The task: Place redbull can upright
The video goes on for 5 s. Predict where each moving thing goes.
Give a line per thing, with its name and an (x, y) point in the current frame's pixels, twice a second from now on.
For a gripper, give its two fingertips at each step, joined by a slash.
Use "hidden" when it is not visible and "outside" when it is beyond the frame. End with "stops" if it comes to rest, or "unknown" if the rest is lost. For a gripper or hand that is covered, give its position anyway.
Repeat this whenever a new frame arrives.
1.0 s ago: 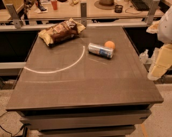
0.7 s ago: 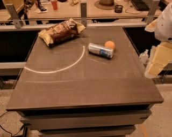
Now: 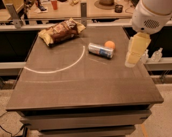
blue and silver Red Bull can: (101, 51) (101, 51) (101, 51) (101, 51) (101, 51) (101, 51) (101, 51) (101, 51) (101, 51) (100, 48) (102, 40)
robot gripper with yellow fingers: (129, 66)/(131, 22) (112, 61)/(115, 21) (97, 58)/(101, 22) (91, 60)/(95, 27) (90, 58)/(96, 29) (93, 58)/(98, 30) (94, 60)/(99, 34) (94, 62)/(99, 37) (94, 60)/(99, 42) (94, 55)/(98, 42) (95, 44)/(99, 33)

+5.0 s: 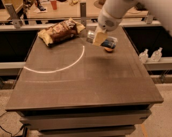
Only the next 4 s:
blue and silver Red Bull can: (102, 40) (101, 36) (100, 39) (102, 43) (102, 48) (102, 52) (102, 57) (100, 58) (99, 59)
robot gripper with yellow fingers: (95, 44)/(99, 33) (94, 40)/(98, 28) (94, 42)/(98, 31) (97, 45)/(99, 36) (97, 50)/(100, 41) (97, 54)/(100, 46) (96, 58)/(100, 50) (95, 59)/(98, 52) (94, 60)/(98, 53)

